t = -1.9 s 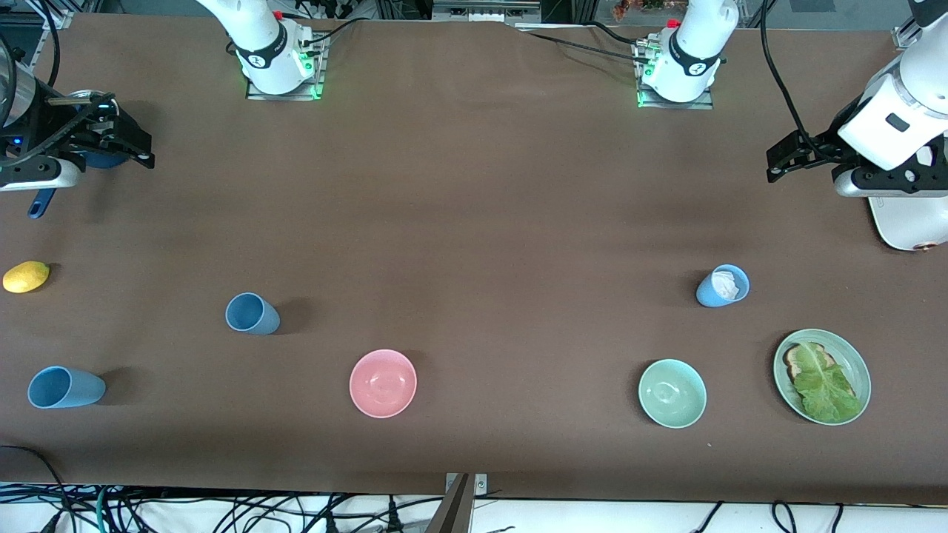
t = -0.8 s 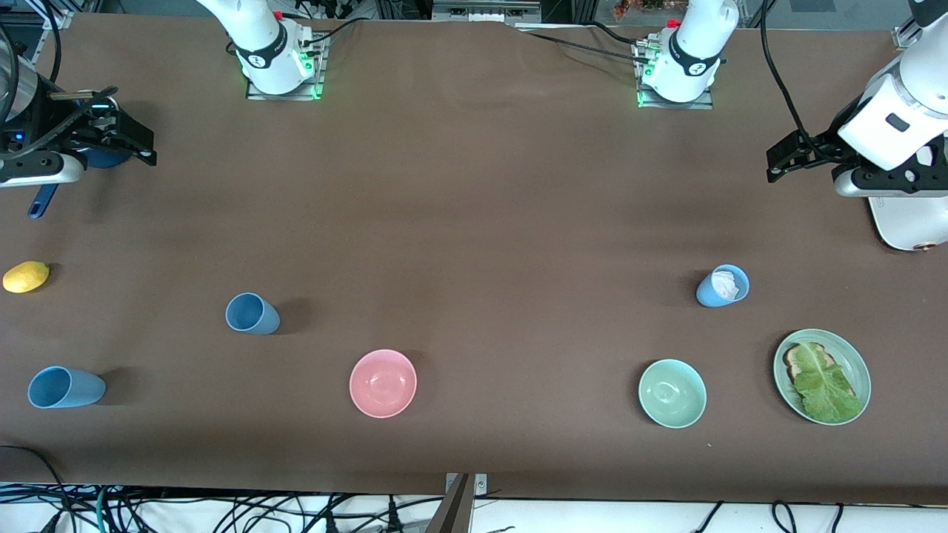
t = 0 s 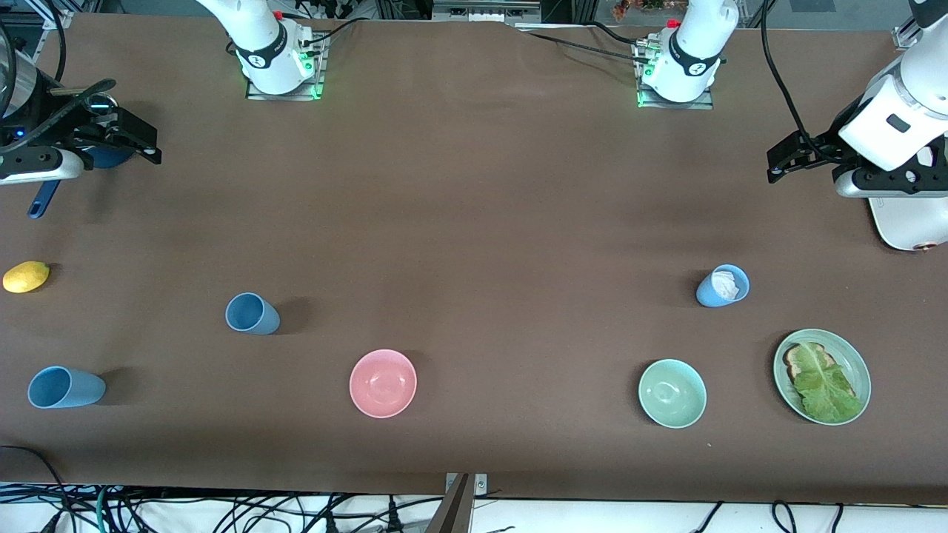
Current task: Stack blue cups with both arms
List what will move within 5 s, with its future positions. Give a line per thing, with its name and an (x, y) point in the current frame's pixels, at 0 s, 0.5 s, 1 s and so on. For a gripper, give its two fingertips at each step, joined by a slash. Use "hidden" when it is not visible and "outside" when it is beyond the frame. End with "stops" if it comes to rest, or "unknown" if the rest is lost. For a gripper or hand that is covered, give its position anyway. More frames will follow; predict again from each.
blue cup with white contents: (723, 286) (723, 286) (723, 286) (723, 286) (723, 286) (723, 284) (721, 284) (689, 281) (587, 267) (519, 262) (498, 262)
robot's left gripper: (771, 176)/(831, 177) (766, 186)/(824, 186) (776, 230)/(831, 233) (753, 277)/(802, 283) (737, 279)/(779, 284) (737, 282)/(758, 284) (742, 284)/(744, 285) (722, 283)/(725, 284) (604, 265)/(607, 265) (529, 256)/(531, 256) (513, 260)/(515, 261)
robot's right gripper: (94, 164)/(156, 159) (96, 166)/(158, 160) (96, 166)/(158, 160) (96, 166)/(158, 161) (97, 167)/(159, 161) (96, 167)/(158, 161) (96, 167)/(158, 161) (98, 168)/(159, 162) (116, 215)/(174, 210) (150, 272)/(202, 267) (165, 309)/(213, 304)

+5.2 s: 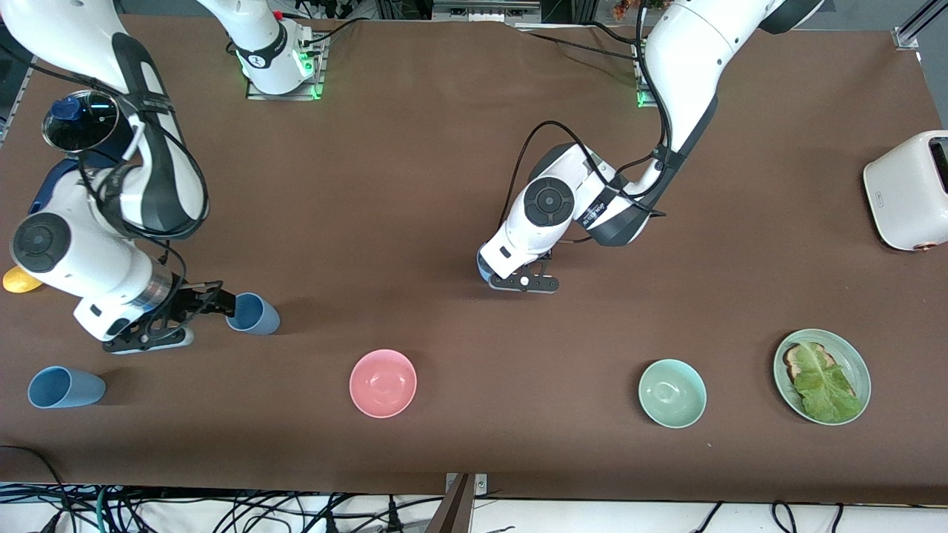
empty blue cup: (252, 314) (252, 314) (252, 312) (251, 308) (263, 302) (346, 273) (429, 243) (481, 227) (488, 232) (495, 238) (499, 245)
robot's left gripper: (511, 260)/(514, 260) (505, 259)/(520, 260) (488, 254)/(530, 257) (556, 229)/(606, 228) (673, 201)/(732, 203) (755, 191)/(815, 188) (776, 186)/(836, 186) stops
robot's right gripper: (183, 318)/(228, 313) (203, 312)/(242, 306) (210, 312)/(240, 307) (227, 311)/(231, 310) (226, 309)/(228, 309) (306, 280)/(308, 280) (410, 235)/(412, 235) (468, 217)/(470, 217) (475, 220)/(477, 220) (475, 229)/(477, 229) (475, 234)/(479, 234)

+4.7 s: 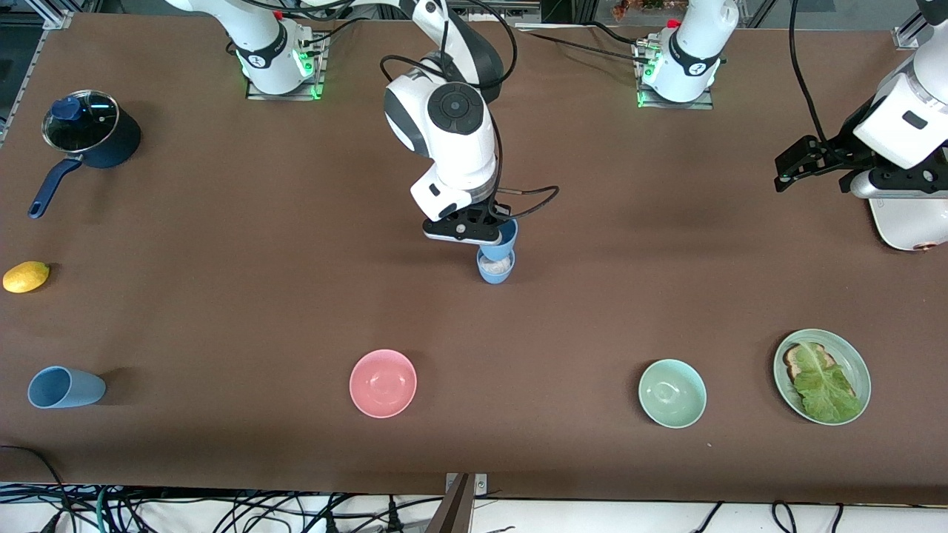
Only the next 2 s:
robot's right gripper: (476, 231)/(478, 232) (471, 236)/(480, 238) (409, 247)/(453, 251) (269, 249)/(322, 246) (173, 238)/(229, 235)

